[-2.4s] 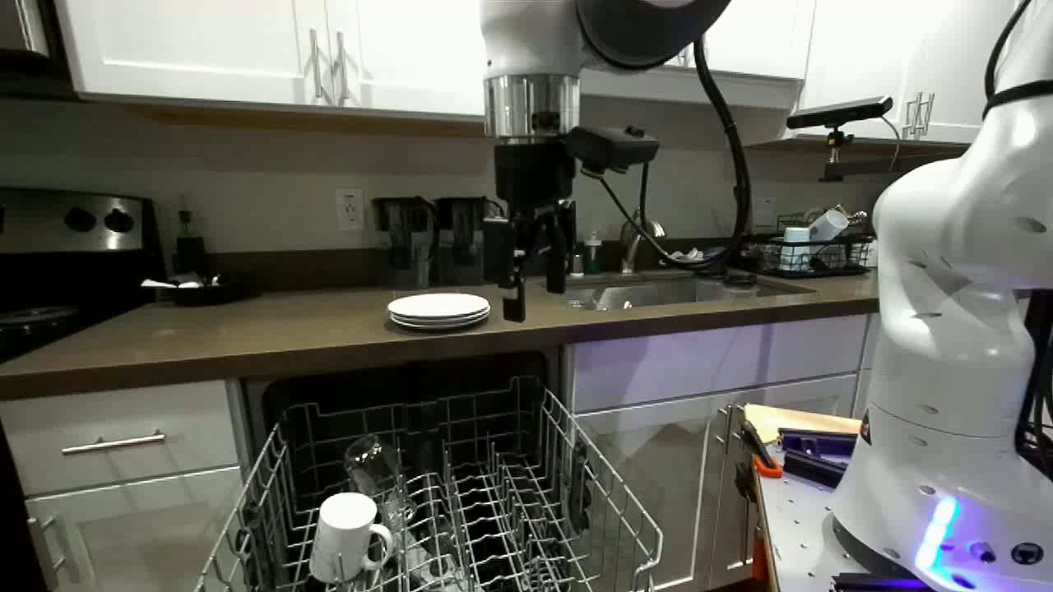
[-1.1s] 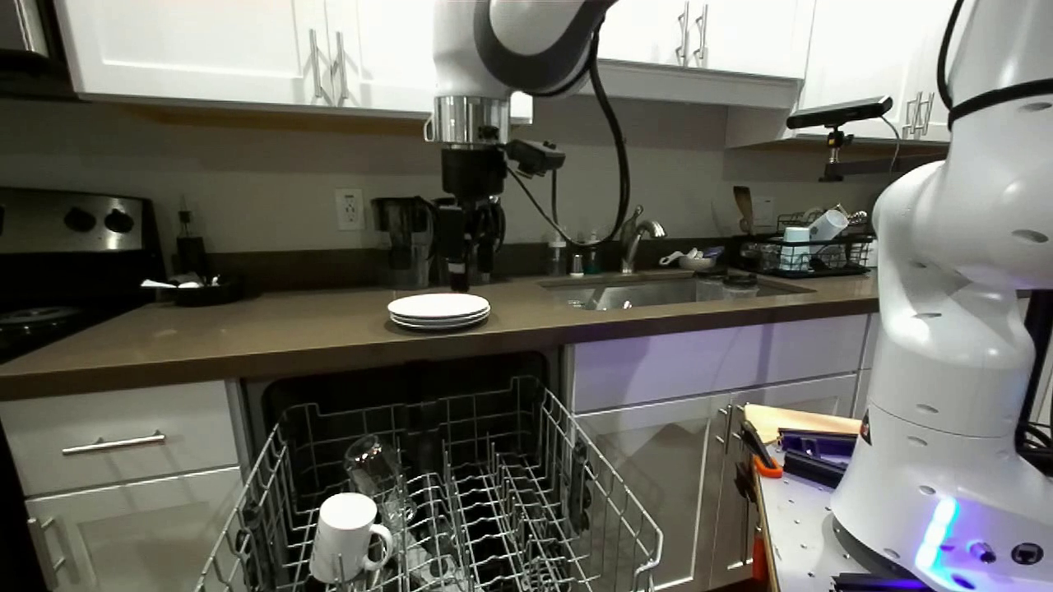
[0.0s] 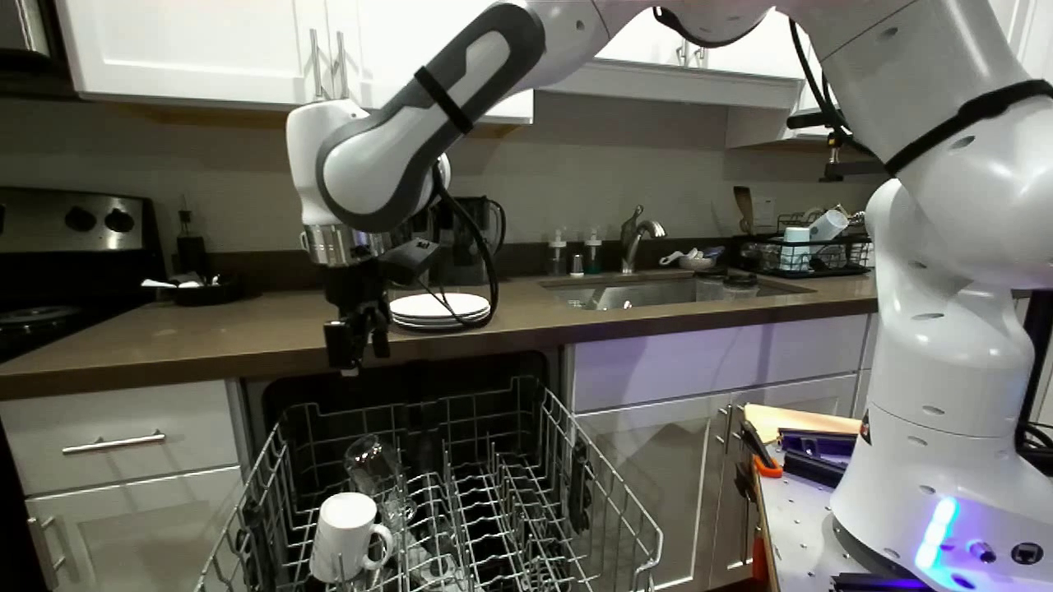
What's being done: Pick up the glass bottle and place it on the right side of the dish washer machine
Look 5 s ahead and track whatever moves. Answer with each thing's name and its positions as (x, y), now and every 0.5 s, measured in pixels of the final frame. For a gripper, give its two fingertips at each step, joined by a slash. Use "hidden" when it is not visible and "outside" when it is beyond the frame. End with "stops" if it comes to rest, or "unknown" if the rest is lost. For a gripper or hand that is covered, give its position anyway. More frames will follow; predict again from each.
clear glass bottle: (378, 480) (378, 480) (378, 480) (378, 480) (378, 480) (378, 480) (381, 479) (377, 467) (364, 443) (361, 432) (383, 432)
gripper: (383, 358)/(359, 388) (373, 362)/(347, 391) (375, 390)/(347, 420) (381, 425)/(353, 459) (379, 429)/(351, 463) (384, 442)/(357, 478) (385, 452)/(362, 484) (383, 445)/(360, 476) (369, 413)/(344, 443) (362, 396)/(334, 427) (371, 394)/(337, 427)

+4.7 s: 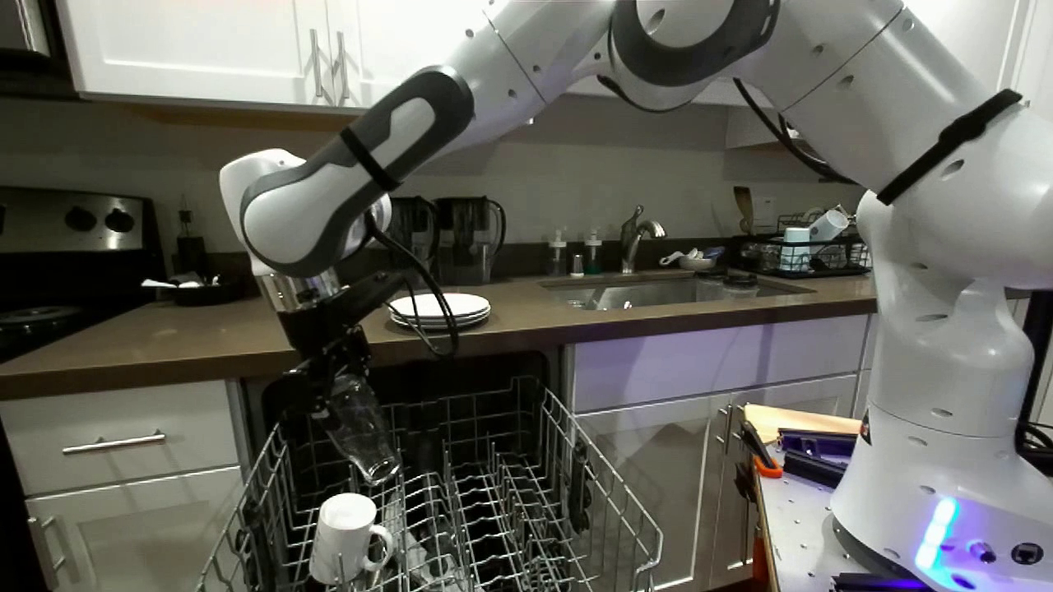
clear glass bottle: (360, 429) (394, 433) (439, 426) (491, 414) (490, 391) (489, 400) (494, 411) (490, 422) (488, 430) (485, 439) (484, 429)
gripper: (365, 395)/(336, 427) (390, 398)/(353, 429) (474, 413)/(435, 438) (526, 398)/(489, 416) (507, 371)/(470, 384) (505, 379)/(467, 391) (510, 392)/(472, 403) (506, 402)/(469, 414) (503, 409)/(466, 420) (502, 420)/(465, 431) (501, 412)/(464, 422)

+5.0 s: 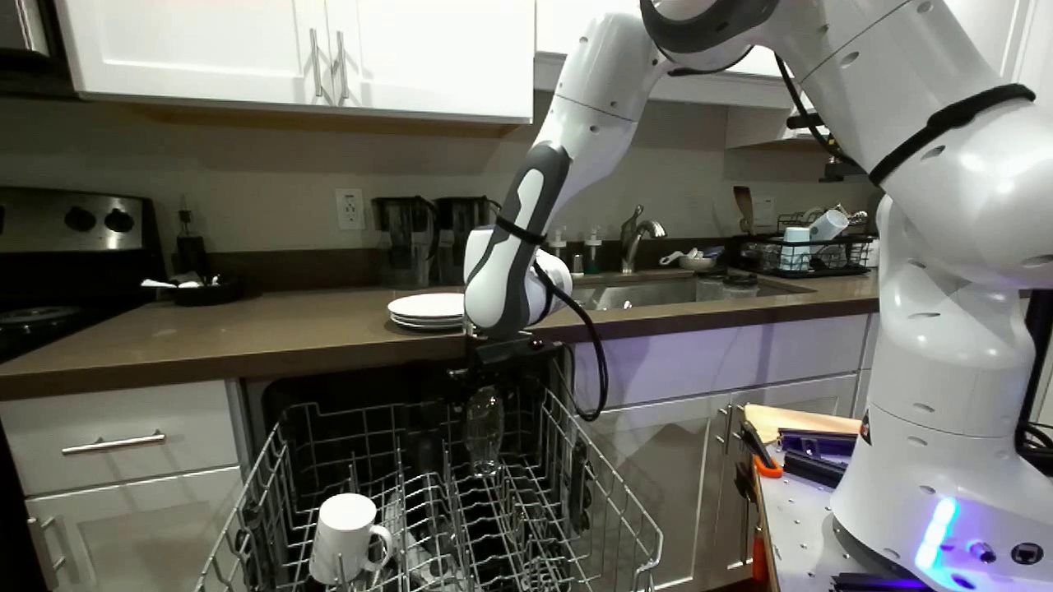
clear glass bottle: (484, 429) (481, 411) (492, 417) (496, 426) (498, 437) (500, 447) (498, 454) (495, 461) stops
gripper: (501, 412)/(464, 422) (497, 392)/(460, 402) (507, 395)/(470, 407) (518, 401)/(482, 413) (518, 408)/(482, 420) (517, 426)/(480, 438) (513, 436)/(476, 449) (512, 440)/(474, 453) (512, 437)/(470, 453) (498, 412)/(454, 427) (492, 392)/(447, 407)

